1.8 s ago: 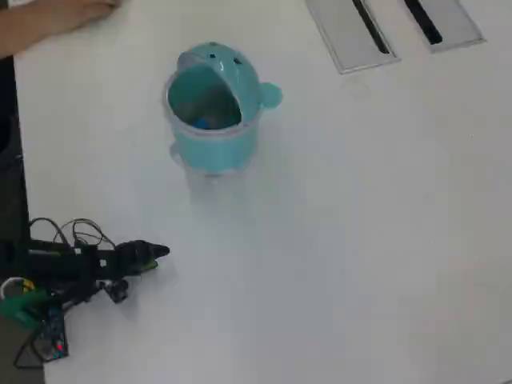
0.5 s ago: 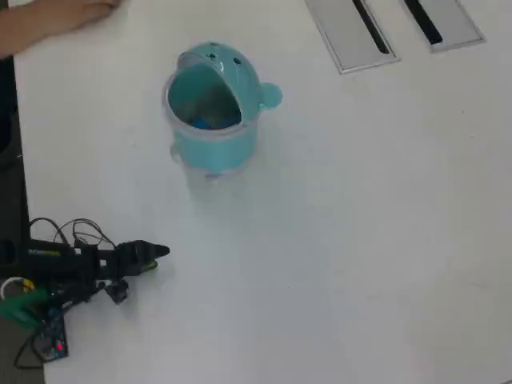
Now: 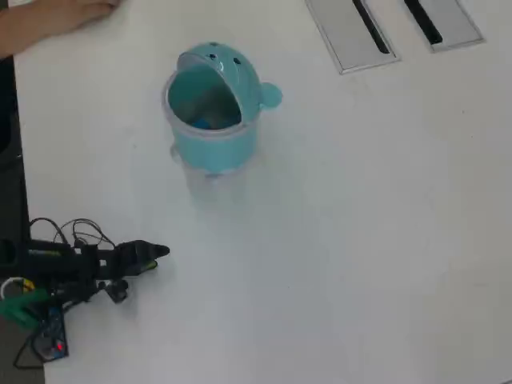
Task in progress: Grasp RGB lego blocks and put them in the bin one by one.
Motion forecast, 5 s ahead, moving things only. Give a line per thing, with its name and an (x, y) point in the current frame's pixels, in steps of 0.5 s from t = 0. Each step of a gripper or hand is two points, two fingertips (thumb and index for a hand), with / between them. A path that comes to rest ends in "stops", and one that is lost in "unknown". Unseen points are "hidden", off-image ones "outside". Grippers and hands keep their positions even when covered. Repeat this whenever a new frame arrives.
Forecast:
red block: hidden hidden hidden hidden hidden hidden hidden hidden (149, 172) (176, 187) (142, 180)
green block: hidden hidden hidden hidden hidden hidden hidden hidden (132, 163) (173, 218) (182, 226)
human hand: (110, 10)/(121, 2) outside (178, 96)/(193, 78) (189, 107)/(205, 94) (200, 118)/(217, 110) (195, 124)/(212, 117) (166, 123)/(182, 109) (138, 123)/(152, 101) (129, 172)/(153, 148) (168, 207)/(190, 188) (120, 188)/(153, 180)

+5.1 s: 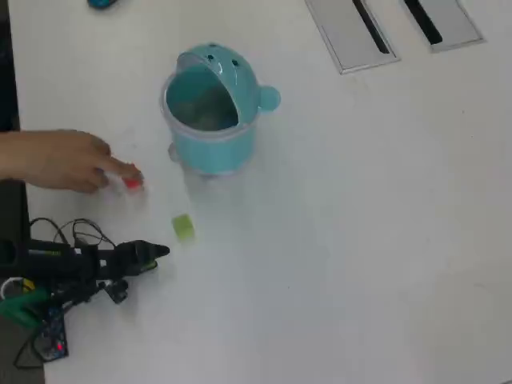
red block: (132, 177) (132, 177) hidden hidden hidden (175, 225) (184, 237) (186, 242) stops
green block: (182, 226) (182, 226) (182, 226) hidden hidden hidden hidden (119, 161) hidden hidden (113, 162)
human hand: (106, 182)/(142, 178) (109, 192)/(128, 174) (202, 221)/(227, 209) (185, 231)/(204, 219) (160, 219)/(181, 209) (134, 189)/(153, 171) (119, 172)/(133, 152) (160, 220)/(189, 216) (142, 199)/(163, 185) (107, 105)/(116, 90) (92, 4)/(97, 0)

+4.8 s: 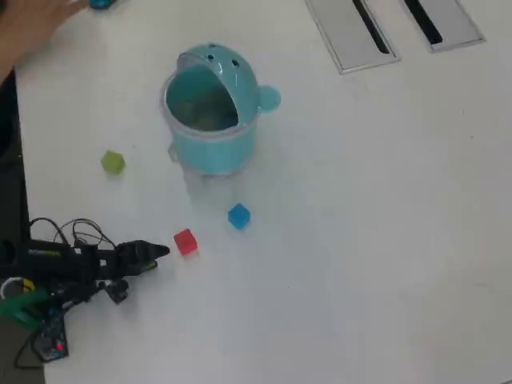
human hand: (86, 3)/(90, 0) (101, 4)/(107, 0) (117, 6)/(125, 0) (125, 6)/(135, 0) stops

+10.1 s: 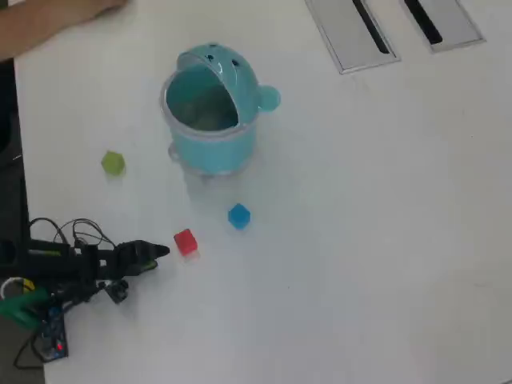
human hand: (123, 3)/(131, 0) (118, 1)/(127, 0) (116, 0)/(125, 0) (119, 1)/(127, 0) (122, 2)/(130, 0) (122, 2)/(130, 0) (75, 4)/(80, 0) outside outside outside outside

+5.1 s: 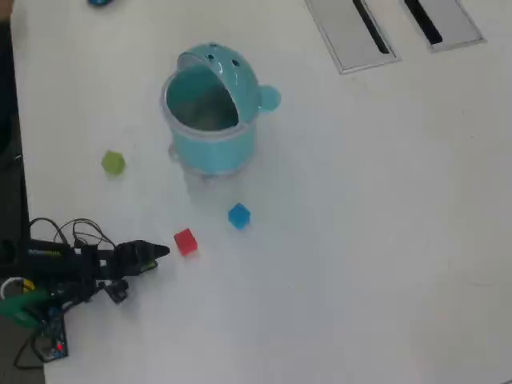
red block: (186, 242) (186, 242) (186, 242) (186, 242) (186, 242) (186, 242) (186, 242) (186, 242) (188, 243) (181, 222) (170, 180)
gripper: (169, 253)/(158, 262) (169, 253)/(158, 262) (168, 251)/(157, 260) (170, 248)/(161, 257) (168, 223)/(170, 239) (161, 213)/(168, 232) (156, 219)/(164, 235) (175, 224)/(182, 240) (189, 234)/(194, 249) (190, 216)/(195, 227) (166, 167)/(174, 178)

